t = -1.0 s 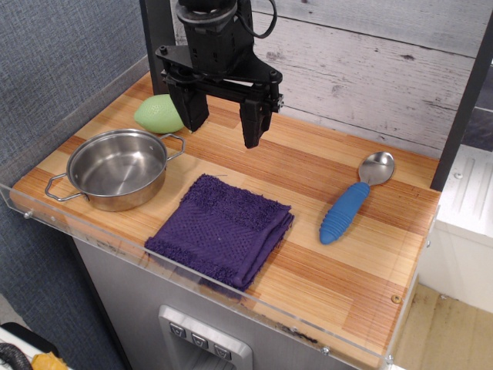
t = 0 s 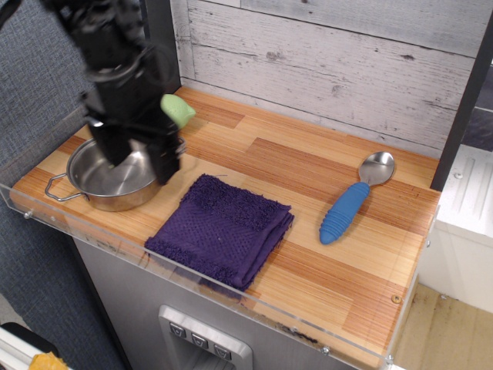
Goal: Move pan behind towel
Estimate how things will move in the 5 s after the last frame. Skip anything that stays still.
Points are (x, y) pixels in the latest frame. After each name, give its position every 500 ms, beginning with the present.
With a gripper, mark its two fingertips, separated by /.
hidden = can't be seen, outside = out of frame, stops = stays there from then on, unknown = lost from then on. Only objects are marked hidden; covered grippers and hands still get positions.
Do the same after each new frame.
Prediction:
small steel pan: (116, 169) (116, 169) (117, 167) (96, 179) (85, 150) (202, 123) (270, 144) (279, 144) (287, 153) stops
black robot gripper: (118, 163)/(164, 182) (113, 189)/(153, 210) (114, 200)/(150, 222) (118, 192)/(133, 200) (115, 160)/(126, 165) (233, 129)/(243, 134) (300, 157)/(310, 161) (306, 159)/(322, 165) (313, 139)/(348, 153) (227, 78)/(280, 93) (141, 95)/(194, 113)

